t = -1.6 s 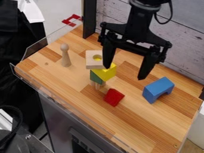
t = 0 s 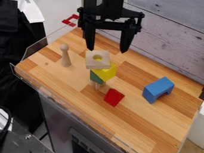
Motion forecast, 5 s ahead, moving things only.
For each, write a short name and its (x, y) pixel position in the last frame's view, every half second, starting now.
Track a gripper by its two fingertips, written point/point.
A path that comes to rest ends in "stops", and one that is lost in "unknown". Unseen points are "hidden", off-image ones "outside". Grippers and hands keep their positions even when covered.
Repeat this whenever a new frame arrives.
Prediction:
square wooden block with hole: (98, 59) (98, 59) (98, 59) (98, 60) (98, 60) (98, 59) (98, 59) (98, 59) (99, 52) (98, 40) (96, 36)
black robot gripper: (91, 50)/(123, 52) (85, 58)/(116, 57) (82, 61)/(112, 58) (82, 63)/(112, 60) (85, 64)/(114, 61) (85, 64)/(116, 63) (83, 65)/(113, 65) (85, 65)/(112, 65) (85, 58)/(113, 58) (84, 46)/(112, 46) (83, 41)/(109, 41)

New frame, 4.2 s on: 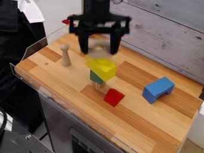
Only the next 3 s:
square wooden block with hole: (99, 48) (97, 34) (96, 40) (93, 50) (92, 55) stops
black robot gripper: (85, 54)/(113, 54) (84, 40)/(111, 40) (83, 45)/(108, 45) (83, 55)/(104, 55) (82, 61)/(102, 59) (80, 46)/(103, 45) (78, 37)/(103, 37)

